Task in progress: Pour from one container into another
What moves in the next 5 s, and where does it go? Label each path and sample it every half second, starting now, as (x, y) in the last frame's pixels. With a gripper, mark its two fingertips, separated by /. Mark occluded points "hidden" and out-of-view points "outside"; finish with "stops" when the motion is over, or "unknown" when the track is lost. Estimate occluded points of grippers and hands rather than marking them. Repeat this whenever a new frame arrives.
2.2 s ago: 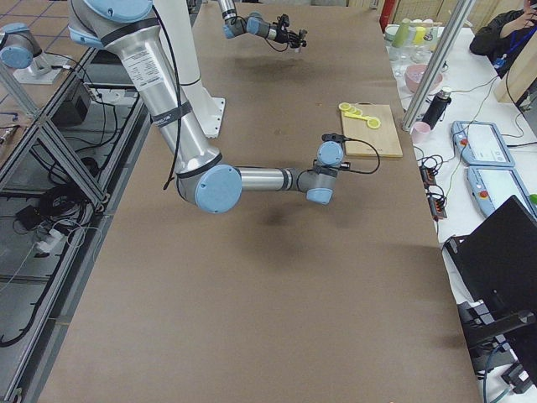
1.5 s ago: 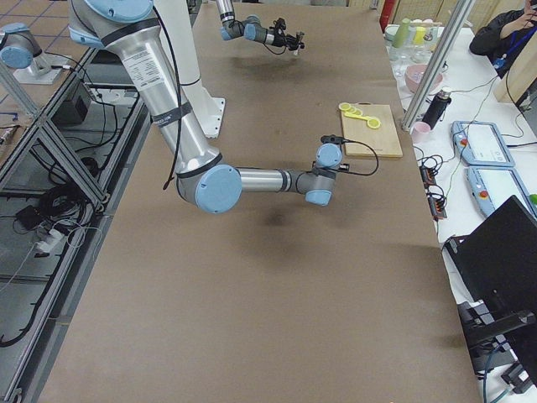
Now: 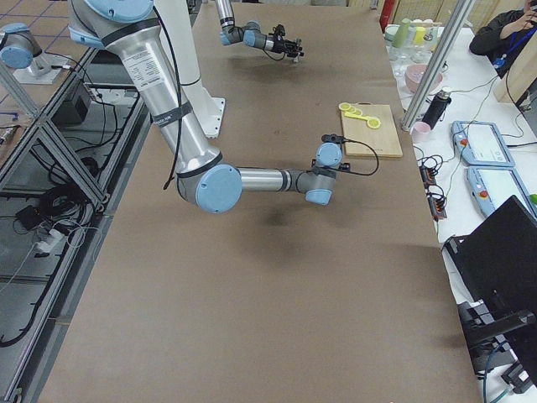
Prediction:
robot's left gripper: (303, 50)/(304, 54) (300, 48)/(302, 56) (296, 47)/(298, 55) (289, 44)/(290, 54) (285, 42)/(285, 50) (282, 47)/(281, 55) (295, 51)/(296, 60) (310, 40)/(309, 50) (314, 13)/(314, 23) outside/(302, 4) outside
robot's right gripper: (321, 167)/(342, 170) (322, 162)/(343, 165) (325, 155)/(346, 159) (337, 151)/(358, 157) (365, 153)/(386, 164) (383, 166)/(402, 183) (383, 181)/(397, 202) (367, 198)/(373, 222) (347, 219)/(346, 247) (333, 242)/(327, 270) (326, 250)/(319, 278)

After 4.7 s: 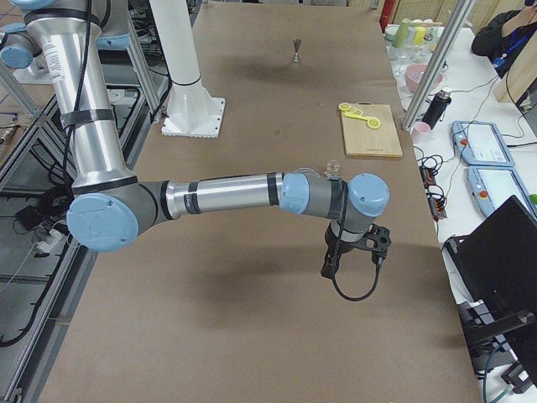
robot's left gripper: outside/(297, 2) outside outside outside stops
robot's right gripper: (329, 247)/(323, 275) (321, 255)/(314, 284) (311, 268)/(303, 297) (314, 265)/(307, 294) (318, 253)/(310, 282) (315, 255)/(307, 284) (314, 256)/(306, 285) (314, 256)/(306, 285) (314, 257)/(306, 286) (315, 255)/(314, 286) (314, 256)/(315, 286)

